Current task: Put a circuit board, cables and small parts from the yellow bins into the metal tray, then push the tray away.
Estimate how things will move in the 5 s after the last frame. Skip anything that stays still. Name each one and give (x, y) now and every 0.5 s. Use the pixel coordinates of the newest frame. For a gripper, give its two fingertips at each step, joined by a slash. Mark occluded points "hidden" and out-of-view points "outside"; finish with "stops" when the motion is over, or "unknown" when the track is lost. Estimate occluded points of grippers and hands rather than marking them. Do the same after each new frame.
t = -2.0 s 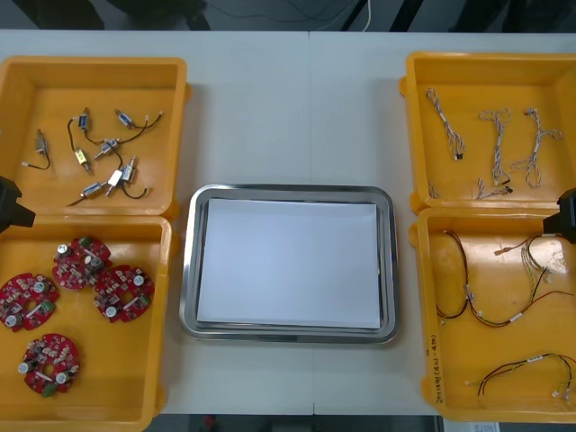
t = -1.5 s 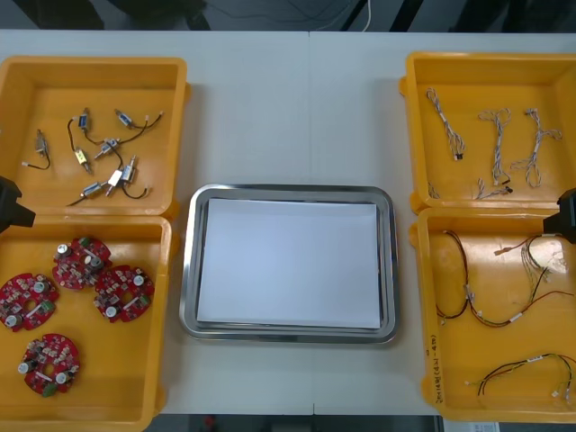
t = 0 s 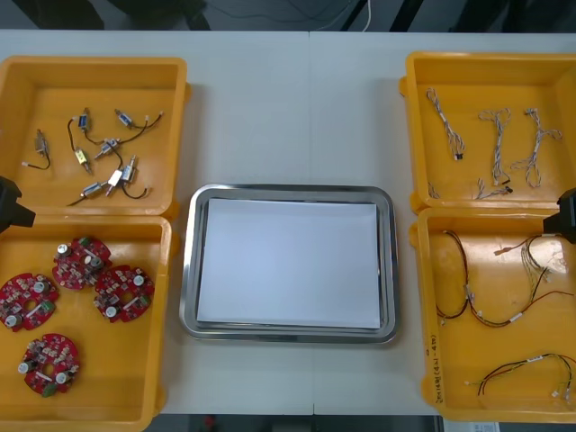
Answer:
robot's left gripper: (30, 222)/outside (30, 222)/outside (30, 222)/outside (35, 225)/(2, 223) (45, 228)/(12, 227) (46, 240)/(16, 237) (38, 265)/(6, 259) (34, 288)/(4, 282) (22, 328)/outside (25, 350)/outside (27, 362)/(2, 347)
robot's right gripper: (545, 228)/outside (545, 228)/outside (545, 228)/outside (544, 219)/outside (545, 217)/outside (539, 230)/(574, 238) (530, 268)/(564, 279) (531, 280)/(563, 298) (518, 284)/(545, 306) (507, 292)/(530, 314) (500, 300)/(523, 322)

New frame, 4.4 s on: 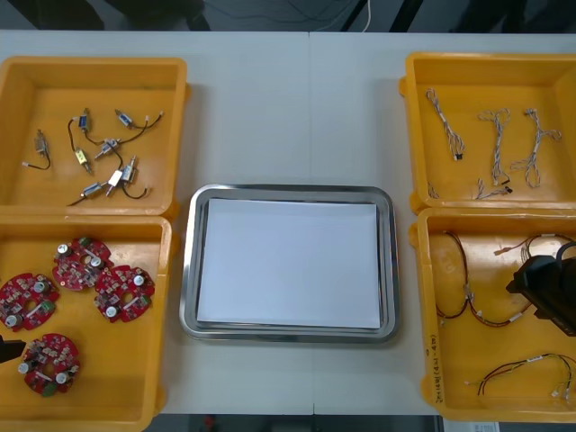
round red circuit board: (49, 365) (49, 365) (49, 365) (49, 365) (49, 365) (49, 365) (50, 364) (50, 364) (48, 362) (50, 359) (57, 348)
red, black and yellow wire harness: (515, 306) (515, 306) (515, 306) (514, 305) (513, 303) (511, 301) (551, 294) (549, 268) (565, 241) (539, 215) (508, 202)
robot's left gripper: (23, 346)/outside (27, 360)/(2, 344) (32, 373)/(8, 358) (41, 363)/(18, 348) (42, 370)/(20, 355) (41, 367)/(18, 352) (46, 367)/(24, 351) (46, 367)/(25, 352) (39, 362)/(32, 356) (43, 361)/(35, 356) (47, 346)/(39, 341)
robot's right gripper: (509, 290)/(534, 312) (501, 298)/(524, 320) (499, 306)/(522, 328) (498, 302)/(520, 324) (510, 313)/(511, 314) (513, 310)/(514, 311) (565, 302)/(566, 303) (565, 270)/(567, 270) outside (551, 216)/(553, 216) (510, 192)/(511, 192)

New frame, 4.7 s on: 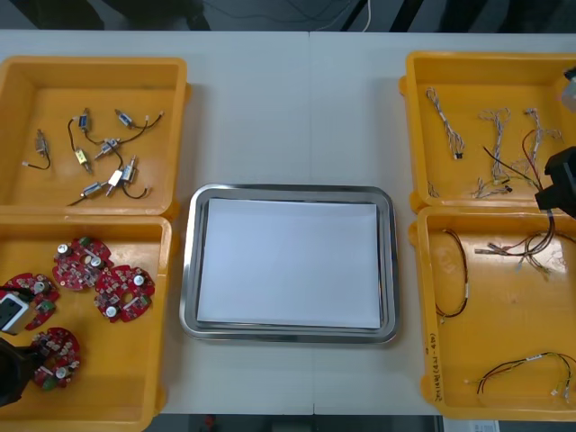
round red circuit board: (51, 358) (60, 342) (69, 333) (73, 335) stops
red, black and yellow wire harness: (529, 205) (494, 201) (472, 197) (464, 198) (453, 202) (448, 205) (441, 210) stops
robot's left gripper: (43, 358)/(36, 353) (49, 340)/(42, 334) (61, 333)/(54, 327) (69, 339)/(48, 323) (70, 340)/(50, 323) (54, 330)/(33, 313) (62, 321)/(40, 304) (53, 335)/(29, 318) (54, 336)/(29, 320) (57, 346)/(32, 330) (75, 357)/(52, 340)
robot's right gripper: (538, 205)/(539, 205) (496, 192)/(497, 191) (481, 190)/(482, 189) (475, 187)/(476, 186) (459, 192)/(460, 191) (454, 192)/(455, 192) (448, 201)/(449, 200) stops

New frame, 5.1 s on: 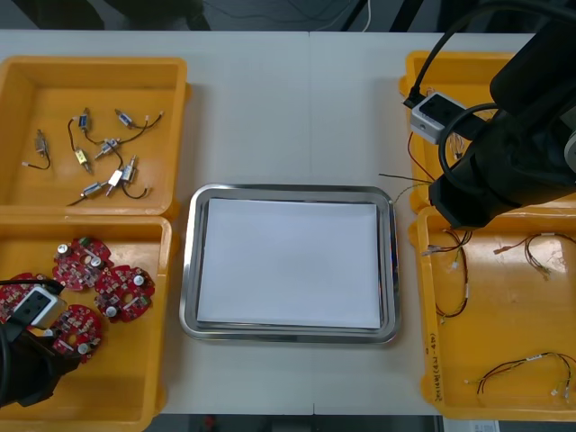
round red circuit board: (73, 335) (73, 335) (73, 335) (72, 335) (70, 337) (68, 338) (52, 315) (50, 292) (86, 267) (128, 253) (170, 256)
robot's left gripper: (78, 359)/(55, 342) (82, 369)/(60, 352) (83, 372)/(61, 355) (87, 367)/(68, 352) (77, 360)/(75, 358) (66, 363)/(64, 361) (38, 345)/(36, 343) (41, 318)/(38, 315) (65, 292)/(62, 290) (129, 281)/(126, 279) (172, 285)/(169, 283)

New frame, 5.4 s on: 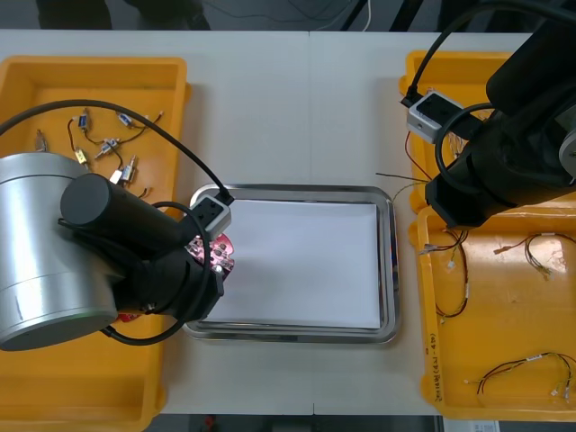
round red circuit board: (203, 259) (212, 268) (221, 276) (230, 284) (233, 285) stops
red, black and yellow wire harness: (436, 209) (436, 209) (436, 209) (436, 209) (433, 209) (417, 219) (379, 241) (352, 260) (353, 275) (344, 290) (339, 299)
robot's left gripper: (202, 286)/(198, 284) (221, 293)/(218, 291) (228, 304)/(225, 302) (234, 308)/(231, 306) (248, 315)/(224, 298) (242, 301)/(216, 287) (203, 265)/(172, 254) (153, 213)/(119, 209) (98, 210)/(66, 203) (52, 198)/(18, 194) (48, 190)/(17, 185)
robot's right gripper: (445, 199)/(446, 198) (445, 199)/(445, 198) (445, 199)/(445, 198) (445, 199)/(445, 198) (445, 199)/(445, 198) (421, 204)/(422, 203) (386, 236)/(387, 235) (357, 244)/(357, 243) (358, 254)/(358, 253) (342, 280)/(342, 279) (338, 285)/(339, 284)

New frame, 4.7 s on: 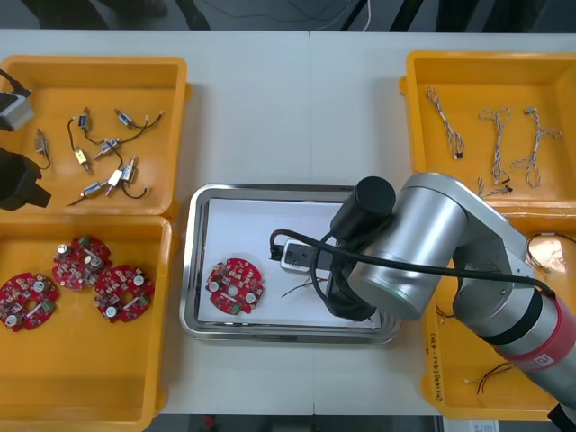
red, black and yellow wire harness: (339, 295) (338, 301) (338, 308) (335, 311) stops
small solenoid with black lead: (90, 191) (90, 191) (90, 191) (90, 191) (90, 191) (90, 191) (90, 191) (90, 191) (90, 191) (97, 188) (101, 187)
robot's left gripper: (46, 203)/(15, 196) (55, 192)/(25, 186) (65, 200)/(35, 195) (76, 192)/(47, 188) (80, 186)/(52, 182) (91, 188)/(63, 184) (103, 195)/(79, 189) (106, 199)/(82, 192) (106, 199)/(81, 192) (106, 200)/(82, 194) (98, 198)/(90, 196)
robot's right gripper: (340, 283)/(340, 282) (339, 291)/(340, 283) (341, 305)/(347, 275) (338, 295)/(347, 266) (340, 264)/(353, 237) (358, 214)/(378, 192) (409, 171)/(435, 156) (466, 130)/(496, 124) (501, 108)/(532, 110) (509, 120)/(539, 126) (501, 117)/(531, 122)

